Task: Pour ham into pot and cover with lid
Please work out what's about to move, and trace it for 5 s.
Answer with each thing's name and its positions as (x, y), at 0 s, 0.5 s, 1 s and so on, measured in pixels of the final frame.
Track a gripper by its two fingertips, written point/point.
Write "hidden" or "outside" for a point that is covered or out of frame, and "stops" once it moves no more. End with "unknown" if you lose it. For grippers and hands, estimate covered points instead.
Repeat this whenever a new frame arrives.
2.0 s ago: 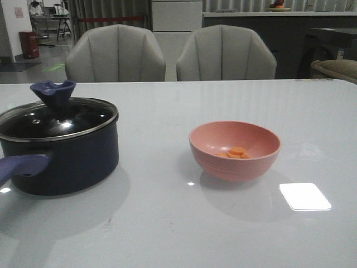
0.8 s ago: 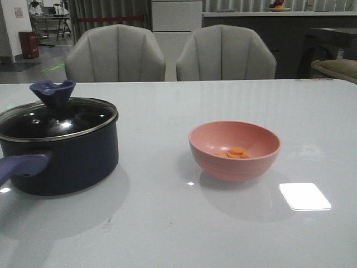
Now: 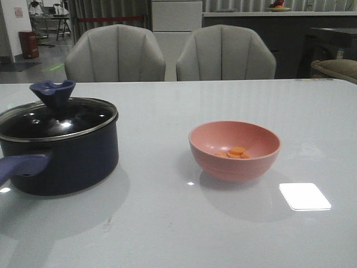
robot's left gripper: outside outside outside outside outside (31, 74)/(79, 71) (71, 97)/(116, 96) (78, 121)/(121, 120) (84, 123)/(118, 123) (87, 126)/(119, 125) (87, 124)/(120, 123)

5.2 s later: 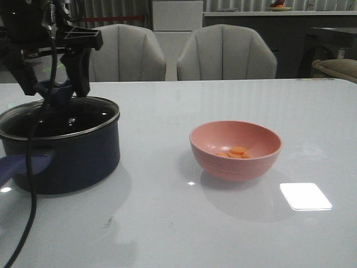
glass lid with blue knob: (58, 114) (49, 99) hidden hidden hidden hidden hidden hidden hidden hidden hidden
robot's left gripper: (86, 122)/(119, 121) (76, 104)/(110, 104) (11, 82)/(47, 84) outside outside outside outside outside outside outside outside

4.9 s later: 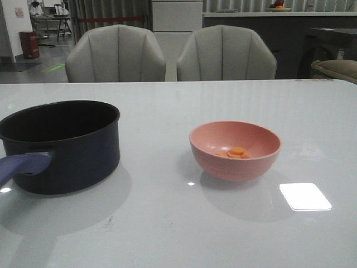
pink bowl: (235, 150) (235, 150) (235, 150) (235, 150) (236, 150) (228, 143) (183, 111) (136, 80) (85, 50) (65, 41) (63, 42)
orange ham slices: (234, 155) (234, 155) (234, 155) (234, 155) (235, 154) (226, 148) (182, 118) (136, 93) (88, 73) (72, 70) (73, 75)
robot's right gripper: outside outside outside outside (268, 97)/(299, 101) (258, 125)/(270, 127) (237, 88)/(247, 89) (149, 58)/(160, 59) (100, 16)/(113, 17) outside outside

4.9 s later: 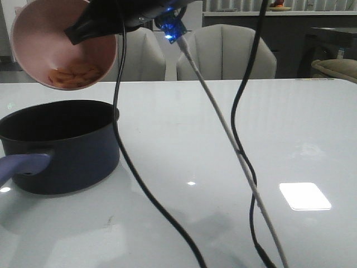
pink bowl: (64, 42) (57, 42) (54, 51) (44, 45) (46, 40) (67, 47) (154, 63) (265, 130) (288, 148) (294, 157) (294, 156)
orange ham slices: (74, 75) (68, 73) (68, 95) (55, 90) hidden hidden hidden hidden hidden hidden hidden
robot's right gripper: outside outside outside outside outside (82, 8)/(94, 8) (165, 23)/(176, 24) (299, 103)/(310, 104) (330, 120)/(341, 122) (308, 132)/(332, 136) (311, 45)/(338, 47)

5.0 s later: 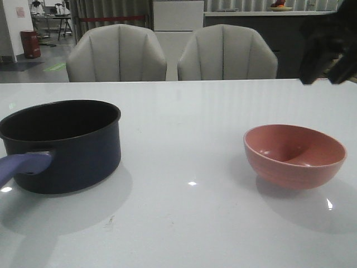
robot's right gripper: (311, 48)/(338, 49) outside outside stops

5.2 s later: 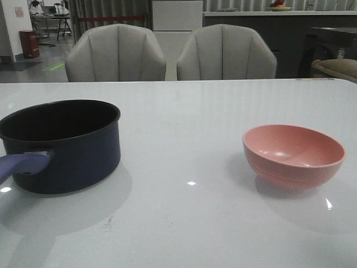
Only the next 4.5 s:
glass lid with blue knob: hidden hidden hidden (51, 89) (57, 106) (58, 114) stops
robot's left gripper: outside outside (68, 89)/(97, 88) (84, 99)/(112, 99) (92, 118)/(120, 117) (94, 127)/(122, 126) (96, 116)/(129, 115) (85, 59)/(120, 56) (41, 21)/(81, 16) outside/(0, 6)

